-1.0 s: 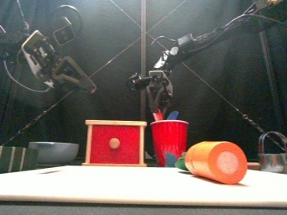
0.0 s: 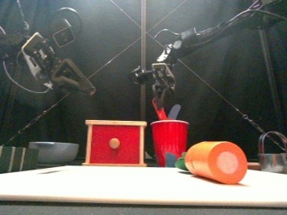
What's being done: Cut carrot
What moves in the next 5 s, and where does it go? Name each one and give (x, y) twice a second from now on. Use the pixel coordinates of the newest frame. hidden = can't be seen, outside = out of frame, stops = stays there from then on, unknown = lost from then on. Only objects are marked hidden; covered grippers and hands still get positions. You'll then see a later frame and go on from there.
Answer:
red plastic knife: (166, 128) (170, 105) (165, 88) (154, 79) (142, 71) (137, 65) (137, 65) (137, 68) (137, 85) (144, 101) (183, 105)
robot's left gripper: (79, 82) (79, 82) (85, 77) (89, 73) (93, 67) (103, 73) (102, 71) (100, 74) (91, 82) (83, 90) (113, 87)
robot's right gripper: (159, 101) (164, 75) (174, 54) (185, 40) (180, 36) (173, 32) (173, 32) (175, 36) (188, 58) (201, 88) (259, 84)

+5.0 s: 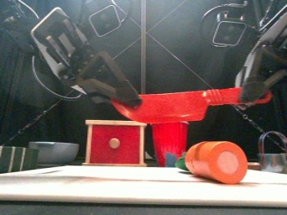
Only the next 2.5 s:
red plastic knife: (183, 105) (215, 113) (217, 119) (217, 120) (217, 129) (203, 140)
orange toy carrot: (213, 162) (213, 162) (213, 162) (213, 162) (213, 162) (203, 162)
robot's left gripper: (113, 87) (144, 98) (149, 102) (149, 103) (148, 114) (134, 128)
robot's right gripper: (259, 84) outside outside outside outside outside

